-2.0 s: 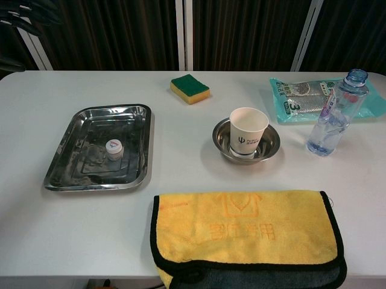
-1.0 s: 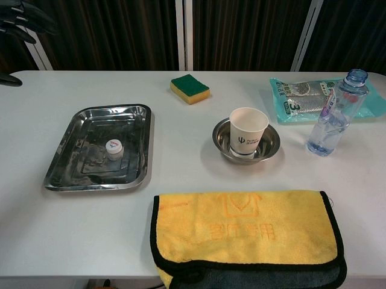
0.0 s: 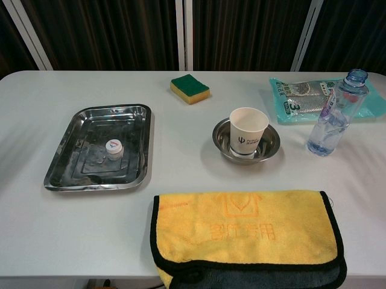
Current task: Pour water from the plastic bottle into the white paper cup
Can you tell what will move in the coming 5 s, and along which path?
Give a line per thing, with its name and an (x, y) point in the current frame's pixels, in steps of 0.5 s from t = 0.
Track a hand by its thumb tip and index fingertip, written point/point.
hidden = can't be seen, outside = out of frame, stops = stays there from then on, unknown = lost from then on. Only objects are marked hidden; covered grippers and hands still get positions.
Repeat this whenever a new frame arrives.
clear blue plastic bottle: (338, 114) (338, 114) (338, 114) (336, 113) (337, 113) (344, 105) (356, 87) (352, 75) (334, 79) (311, 91) (299, 92)
right robot hand: outside (380, 130)/(381, 79) (346, 135)/(347, 86) (331, 129)/(328, 85) (330, 124)/(330, 86) (338, 113)/(341, 82) (351, 94)/(354, 65) (344, 85)/(345, 56) (324, 92)/(321, 61) (304, 105)/(296, 72) (295, 109)/(282, 77)

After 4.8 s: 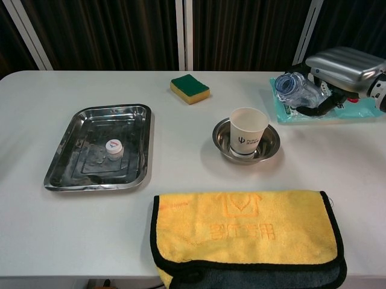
clear blue plastic bottle: (301, 92) (296, 93) (292, 93) (289, 93) (282, 92) (279, 91) (279, 89) (278, 87) (275, 75) (306, 70) (318, 89)
right robot hand: (297, 109)/(285, 76) (293, 108)/(278, 79) (290, 107)/(272, 81) (287, 106)/(267, 81) (282, 104)/(260, 82) (280, 102)/(257, 81) (280, 101)/(257, 80) (279, 100)/(257, 78) (271, 91)/(258, 58) (297, 79)/(298, 49) (309, 94)/(311, 66)

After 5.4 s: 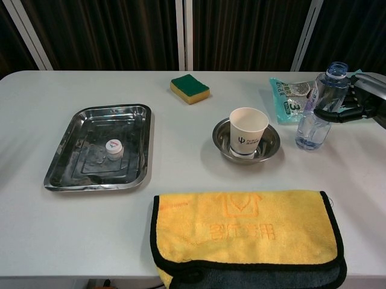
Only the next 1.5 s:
right robot hand: (314, 111)/(315, 84) (313, 117)/(310, 85) (319, 124)/(313, 82) (328, 134)/(323, 79)

